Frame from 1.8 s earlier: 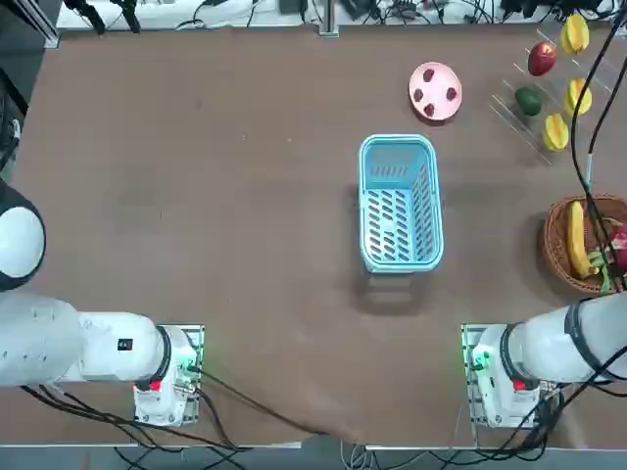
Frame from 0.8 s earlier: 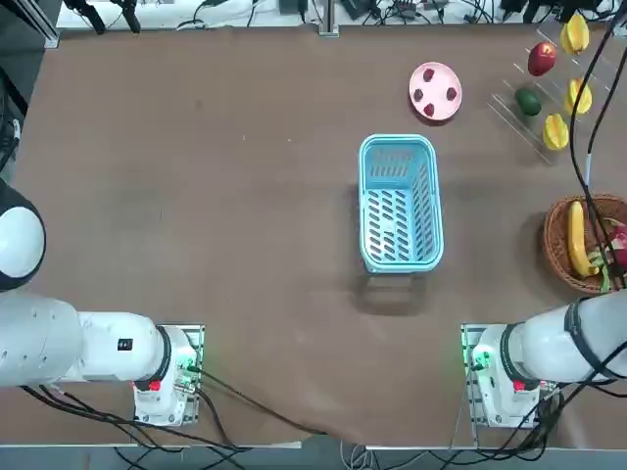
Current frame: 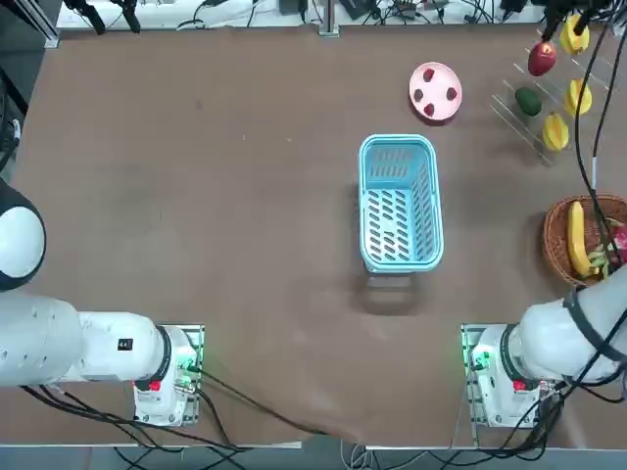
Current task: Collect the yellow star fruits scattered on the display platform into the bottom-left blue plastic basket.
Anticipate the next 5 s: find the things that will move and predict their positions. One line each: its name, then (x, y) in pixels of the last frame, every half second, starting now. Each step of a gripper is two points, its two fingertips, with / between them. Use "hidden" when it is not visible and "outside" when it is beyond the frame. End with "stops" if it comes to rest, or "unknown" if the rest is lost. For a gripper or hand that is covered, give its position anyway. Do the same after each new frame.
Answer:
yellow star fruit: (575, 34) (575, 34) (575, 34) (575, 34) (575, 34) (575, 34) (575, 33) (572, 29) (558, 29) (509, 55) (459, 81)
right gripper: (546, 40)/(578, 34) (563, 32)/(591, 24) (577, 27)/(603, 19) (578, 35)/(607, 29) (573, 37)/(600, 33) (571, 36)/(594, 33) (573, 36)/(588, 33) (573, 33)/(586, 30) (559, 30)/(572, 29) (508, 52)/(521, 53) (458, 74)/(470, 77)

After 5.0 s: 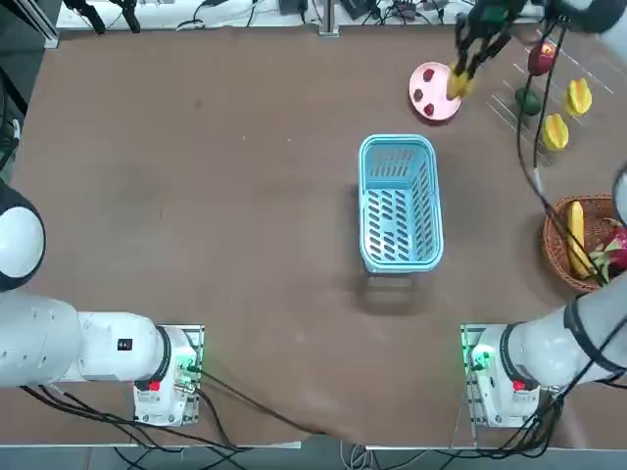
yellow star fruit: (459, 81) (432, 141) (405, 200) (385, 244) stops
right gripper: (458, 74)/(470, 77) (439, 101)/(457, 107) (420, 129)/(445, 136) (425, 134)/(454, 143) (497, 82)/(526, 89) (561, 67)/(589, 73) (595, 78)/(624, 82) (586, 79)/(613, 86) (579, 85)/(605, 93) (575, 86)/(599, 93) (574, 86)/(592, 91)

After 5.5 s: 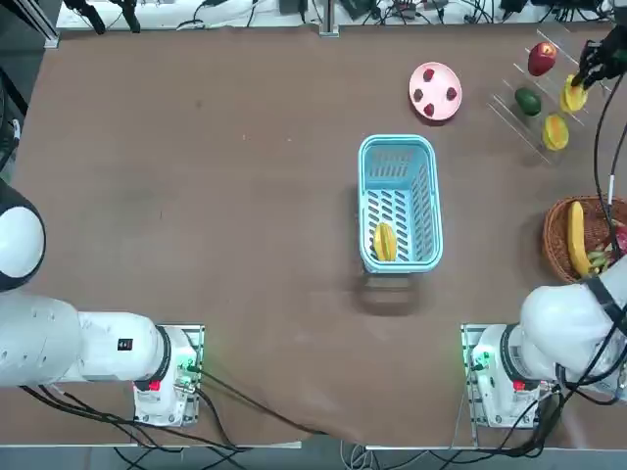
yellow star fruit: (574, 94) (552, 84) (478, 120) (447, 158) (415, 196) (400, 211) stops
right gripper: (573, 85)/(586, 88) (552, 71)/(564, 75) (472, 108)/(485, 110) (446, 132)/(463, 136) (419, 157)/(440, 161) (436, 131)/(460, 139) (512, 90)/(538, 96) (547, 93)/(573, 95) (556, 106)/(583, 108) (561, 120)/(589, 121) (557, 127)/(584, 130)

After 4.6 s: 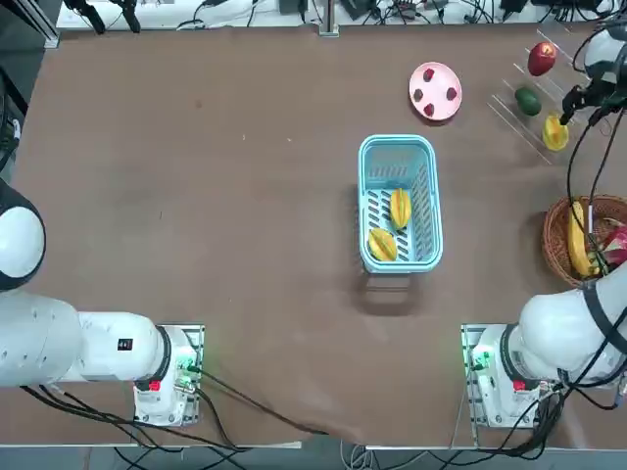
yellow star fruit: (555, 132) (555, 132) (555, 132) (556, 129) (556, 123) (556, 117) (534, 105) (476, 111) (428, 144) (411, 174) (393, 195)
right gripper: (562, 123)/(591, 124) (556, 128)/(583, 131) (553, 131)/(578, 134) (553, 129)/(575, 132) (555, 122)/(573, 125) (556, 116)/(570, 119) (534, 102)/(546, 104) (474, 105)/(486, 108) (423, 139)/(434, 142) (406, 169)/(416, 172) (401, 164)/(419, 170)

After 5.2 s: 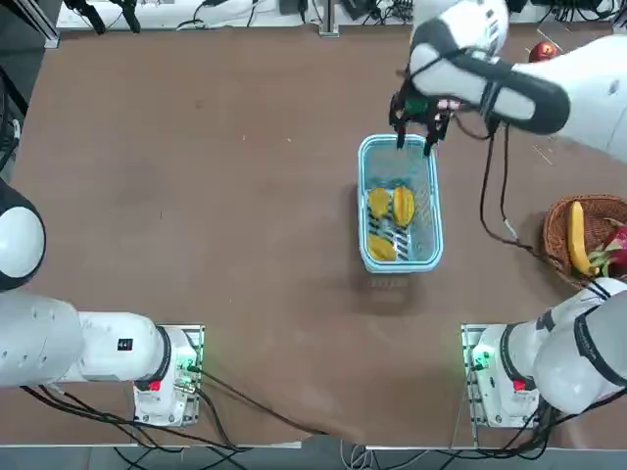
right gripper: (400, 148)/(426, 156) (443, 76)/(474, 87) (532, 31)/(569, 33) (547, 32)/(587, 31) (555, 34)/(597, 30) (544, 36)/(585, 31) (532, 38)/(573, 32) (531, 33)/(572, 29) (530, 23)/(570, 22) stops

